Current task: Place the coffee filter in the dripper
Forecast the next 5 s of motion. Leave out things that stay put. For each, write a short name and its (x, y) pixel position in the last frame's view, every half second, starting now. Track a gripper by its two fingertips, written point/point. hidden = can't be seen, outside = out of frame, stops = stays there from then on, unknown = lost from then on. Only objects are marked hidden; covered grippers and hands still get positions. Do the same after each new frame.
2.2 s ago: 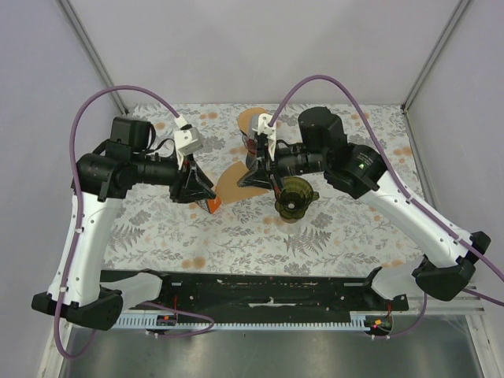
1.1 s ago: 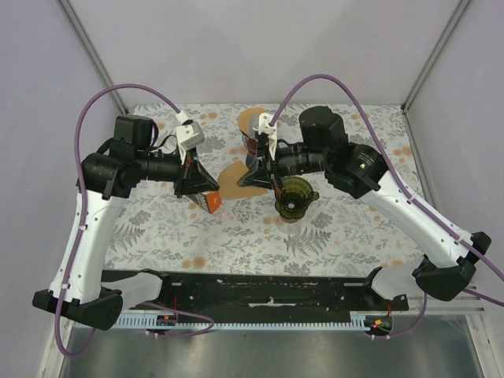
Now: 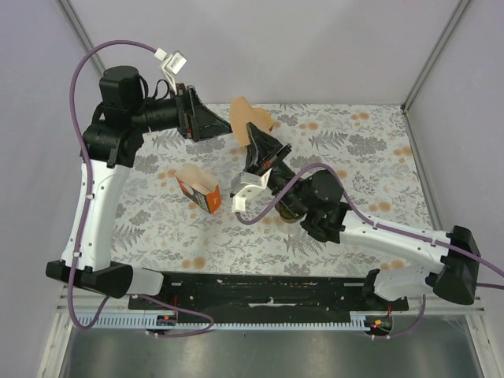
brown paper coffee filter: (246, 120) (248, 119) (247, 119) (247, 124) (246, 134) (242, 146) (233, 160) (236, 173) (240, 189) stops
robot's left gripper: (223, 122)/(233, 127) (230, 121)/(237, 124) (224, 112)/(230, 117) (236, 129)/(236, 129) (236, 136)/(236, 136) (229, 146)/(229, 146) (222, 164)/(222, 164) (223, 168)/(223, 168) (222, 161)/(225, 175) (232, 176)/(231, 186) (235, 181)/(235, 181)
robot's right gripper: (246, 124)/(246, 124) (239, 124)/(239, 124) (242, 125)/(242, 125) (240, 126)/(240, 126) (246, 141)/(258, 126) (261, 143)/(280, 109) (248, 165)/(255, 131) (241, 169)/(240, 163) (248, 183)/(248, 183) (245, 193)/(245, 193) (243, 191)/(243, 191)

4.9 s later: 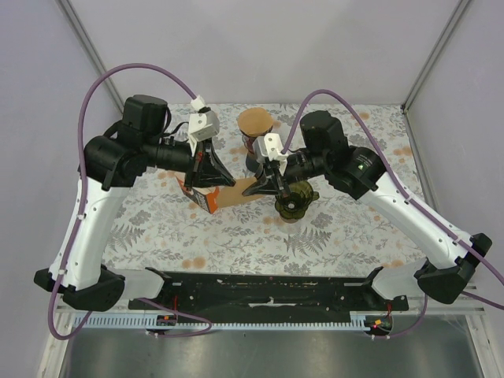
brown paper coffee filter: (239, 192) (239, 191) (239, 190) (241, 189) (243, 185) (241, 180) (240, 177) (221, 147) (211, 134) (206, 131) (207, 134)
robot's left gripper: (235, 182)/(235, 182) (235, 177)/(235, 178) (235, 177)/(235, 177) (236, 180)/(236, 183) (237, 178)/(238, 187) (234, 170)/(236, 180) (234, 171)/(234, 171) (215, 139)/(215, 139) (212, 131)/(212, 131) stops
robot's right gripper: (243, 192)/(243, 192) (243, 191)/(243, 191) (243, 191)/(243, 191) (243, 189)/(243, 189) (242, 183)/(242, 183) (240, 178)/(240, 178) (240, 181)/(239, 173) (237, 143)/(251, 124) (204, 142)/(212, 134) (212, 133)/(213, 133) (215, 131)/(220, 127)

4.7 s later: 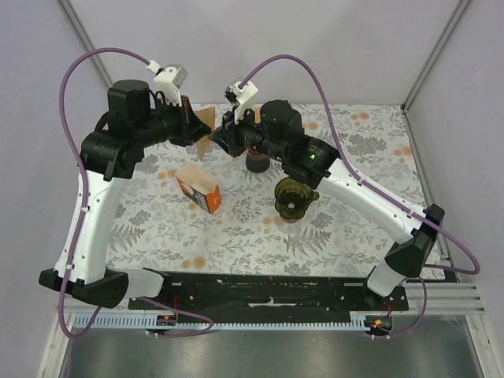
robot's left gripper: (210, 129)/(210, 129) (210, 130)/(210, 130) (212, 130)/(212, 130) (198, 125)/(198, 125) (206, 130)/(206, 130) (211, 131)/(211, 131) (205, 131)/(219, 139) (192, 124)/(208, 134) (186, 117)/(208, 130) (197, 123)/(215, 138) (196, 125)/(215, 143)
robot's right gripper: (212, 133)/(213, 132) (215, 131)/(220, 127) (212, 128)/(213, 128) (235, 119)/(235, 119) (220, 129)/(228, 123) (218, 134)/(224, 131) (215, 130)/(215, 130) (211, 129)/(211, 129) (209, 133)/(209, 133) (210, 137)/(210, 137) (213, 136)/(213, 136)

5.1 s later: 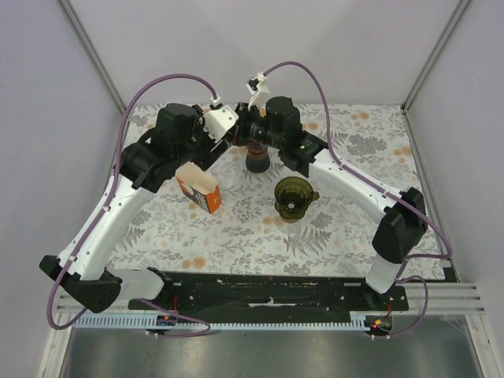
brown paper coffee filter: hidden hidden hidden hidden hidden (215, 135) (218, 130) (222, 125) stops
robot's left gripper: (198, 131)/(216, 150) (200, 134)/(213, 149) (197, 127)/(214, 144) (195, 128)/(210, 143) (190, 123)/(203, 134) (202, 129)/(202, 129) (202, 121)/(202, 121) (210, 120)/(210, 120) (201, 117)/(201, 117) (196, 114)/(208, 122) (201, 115)/(201, 115)
robot's right gripper: (212, 132)/(212, 132) (210, 131)/(210, 131) (211, 133)/(211, 133) (211, 132)/(211, 132) (211, 132)/(211, 132) (212, 133)/(212, 133) (215, 126)/(218, 126) (212, 120)/(214, 120) (215, 119)/(215, 119) (217, 117)/(217, 117) (219, 118)/(219, 118)

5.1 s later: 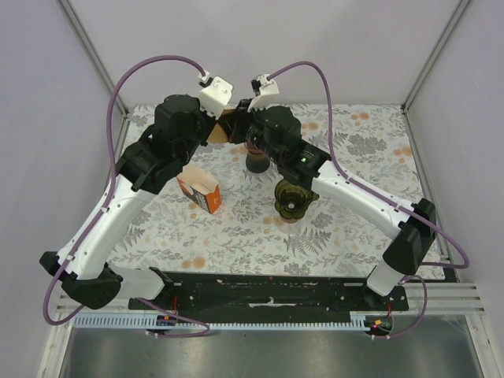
brown paper coffee filter: (221, 127) (245, 131) (271, 153) (283, 174) (288, 180) (293, 189) stops
robot's left gripper: (202, 114)/(202, 114) (208, 120)/(229, 139) (243, 134)/(261, 156) (263, 156)/(275, 167) (275, 172)/(275, 172) (280, 180)/(280, 180) (282, 182)/(282, 182) (269, 177)/(278, 182) (262, 171)/(273, 174) (270, 185)/(276, 186) (271, 185)/(276, 187)
robot's right gripper: (220, 116)/(220, 116) (245, 120)/(245, 120) (289, 154)/(289, 154) (292, 180)/(292, 180) (298, 187)/(298, 187) (299, 180)/(308, 176) (294, 189)/(294, 189) (292, 192)/(292, 192) (292, 200)/(292, 200) (289, 202)/(289, 202) (287, 194)/(287, 194)

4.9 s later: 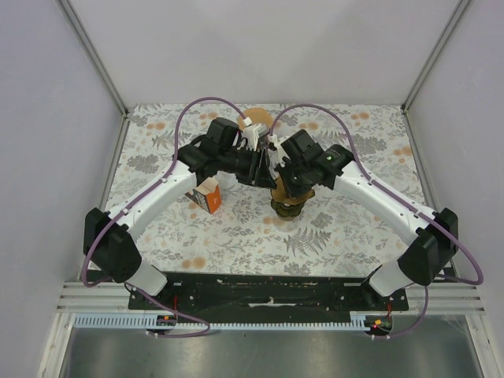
robot's left gripper: (271, 185)/(276, 187) (269, 184)/(275, 185) (267, 179)/(276, 182) (271, 184)/(279, 187) (271, 183)/(276, 185) (272, 184)/(276, 185) (272, 184)/(275, 185) (272, 184)/(276, 185) (271, 182)/(277, 184) (270, 173)/(280, 178) (251, 169)/(261, 172)
robot's right gripper: (287, 196)/(287, 196) (286, 187)/(289, 186) (288, 181)/(305, 165) (285, 179)/(292, 169) (287, 177)/(288, 176) (290, 180)/(296, 173) (289, 179)/(292, 176) (291, 179)/(294, 175) (294, 175)/(308, 159) (295, 180)/(296, 180) (285, 198)/(285, 198)

